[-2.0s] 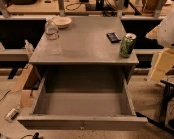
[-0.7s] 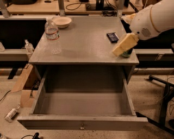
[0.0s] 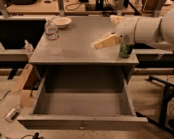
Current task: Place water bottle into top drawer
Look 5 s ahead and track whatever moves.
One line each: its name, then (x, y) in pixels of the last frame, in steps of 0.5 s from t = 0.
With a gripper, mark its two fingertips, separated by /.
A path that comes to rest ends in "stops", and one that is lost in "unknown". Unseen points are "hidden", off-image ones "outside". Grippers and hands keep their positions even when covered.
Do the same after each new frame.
robot gripper with yellow fingers: (92, 46)/(111, 17) (85, 44)/(105, 14) (77, 45)/(96, 15) (68, 44)/(84, 18) (60, 44)/(77, 21) (55, 44)/(71, 24) (49, 43)/(65, 24) (43, 39)/(56, 24) (41, 36)/(50, 25) (41, 34)/(47, 26) (41, 34)/(46, 26)

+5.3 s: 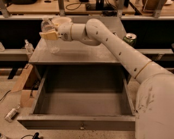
clear plastic water bottle: (50, 35) (52, 35) (55, 47) (57, 61) (55, 74) (52, 89) (52, 95) (57, 94) (60, 93) stops
robot gripper with yellow fingers: (40, 34)/(46, 26) (41, 33)/(48, 25) (44, 46)/(50, 36) (45, 60)/(51, 51) (44, 73)/(49, 64) (42, 89)/(48, 80) (43, 97)/(48, 87) (48, 95)/(53, 86) (51, 94)/(56, 85) stops

